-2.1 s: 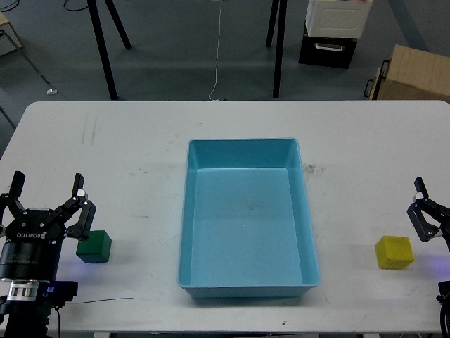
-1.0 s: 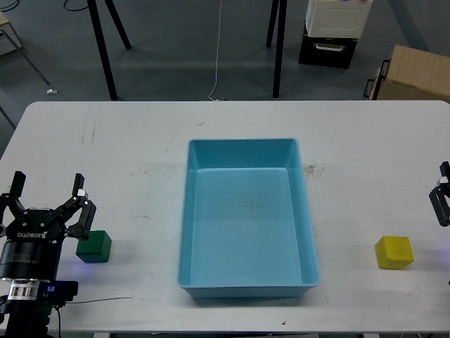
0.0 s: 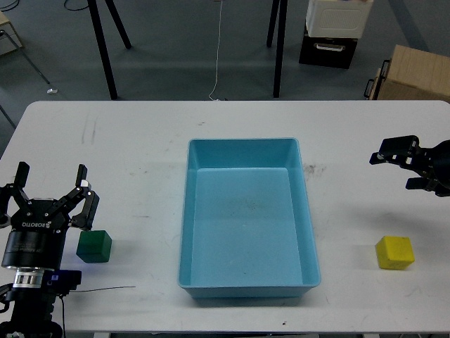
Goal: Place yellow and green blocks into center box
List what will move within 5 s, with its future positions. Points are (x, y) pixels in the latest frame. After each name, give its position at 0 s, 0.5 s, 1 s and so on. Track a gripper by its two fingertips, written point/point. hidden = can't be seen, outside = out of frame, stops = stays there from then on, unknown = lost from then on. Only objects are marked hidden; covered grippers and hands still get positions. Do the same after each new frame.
yellow block: (394, 253) (394, 253) (377, 234) (344, 200) (288, 180) (261, 222) (240, 256) stops
robot's left gripper: (31, 164)/(85, 167) (32, 166)/(85, 170) (33, 170)/(86, 173) (35, 170)/(87, 174) (34, 170)/(86, 173) (34, 171)/(86, 173) (38, 168)/(90, 171) (39, 162)/(92, 166) (39, 159)/(92, 163) (18, 143)/(74, 149) outside
robot's right gripper: (375, 160)/(408, 183) (383, 231)/(425, 236) (359, 243)/(389, 247) (373, 246)/(373, 246) (275, 175)/(276, 175) (224, 241)/(264, 234) (227, 122)/(263, 145) outside/(335, 42) outside outside/(441, 182) outside/(445, 181)

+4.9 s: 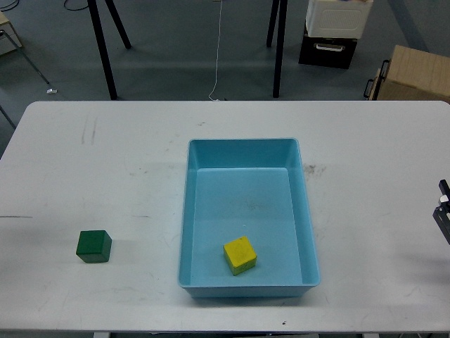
green block: (94, 246) (94, 246) (93, 247) (93, 247) (93, 247) (85, 245) (132, 188) (227, 203) (223, 237) (231, 237) (242, 230)
robot's left gripper: outside (35, 24)/(65, 80) (129, 154)/(97, 163) (112, 235)/(78, 221) (106, 238)/(71, 224) (81, 241)/(81, 241) (130, 181)/(130, 181) (233, 192)/(233, 192) (229, 242)/(214, 228) (243, 243)/(215, 223) (243, 227)/(243, 227)
robot's right gripper: outside/(446, 181) outside/(439, 167) outside/(419, 177) outside/(422, 180) outside/(420, 181) outside/(419, 183) outside/(419, 185) outside/(419, 186) outside/(419, 190) stops

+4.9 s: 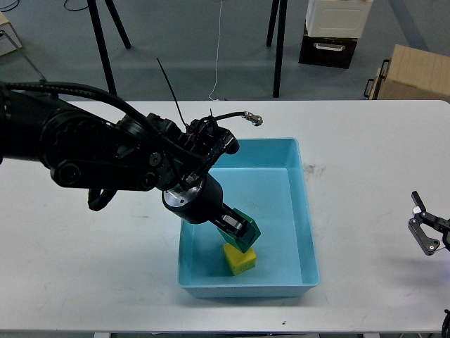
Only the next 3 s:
green block: (239, 230) (264, 231) (278, 239) (283, 242) stops
robot's left gripper: (239, 229)/(237, 228) (276, 237)/(246, 217) (280, 190)/(247, 179) outside/(204, 25) outside/(61, 48) (13, 182)/(73, 184) (47, 209)/(103, 213)
robot's right gripper: outside/(417, 192) outside/(417, 194) outside/(417, 194) outside/(410, 176) outside/(429, 185) outside/(416, 210) outside/(420, 212)

